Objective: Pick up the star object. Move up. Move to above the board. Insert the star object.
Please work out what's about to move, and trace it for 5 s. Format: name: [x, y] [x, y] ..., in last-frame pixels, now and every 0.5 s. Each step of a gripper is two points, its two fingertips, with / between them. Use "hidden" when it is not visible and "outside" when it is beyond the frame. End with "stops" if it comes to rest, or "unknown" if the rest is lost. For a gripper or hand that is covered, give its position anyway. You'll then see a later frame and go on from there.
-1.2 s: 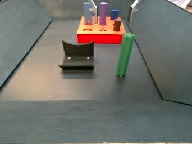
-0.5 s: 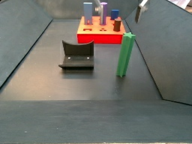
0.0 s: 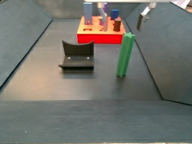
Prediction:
green star peg: [125, 55] [125, 55] [125, 55] [124, 55] [124, 54] [126, 44] [133, 30] [140, 17] [135, 5] [124, 0] [116, 0]
gripper: [107, 30]/[136, 30] [110, 38]/[138, 38] [120, 43]/[132, 42] [120, 43]/[132, 43] [119, 41]/[132, 41] [122, 31]/[135, 31] [131, 13]/[145, 13] outside outside outside outside

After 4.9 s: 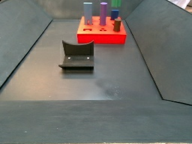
green star peg: [116, 0] hidden hidden [114, 0] [116, 2] [116, 5] [117, 7] [117, 8] [116, 8] [116, 9] [115, 11]

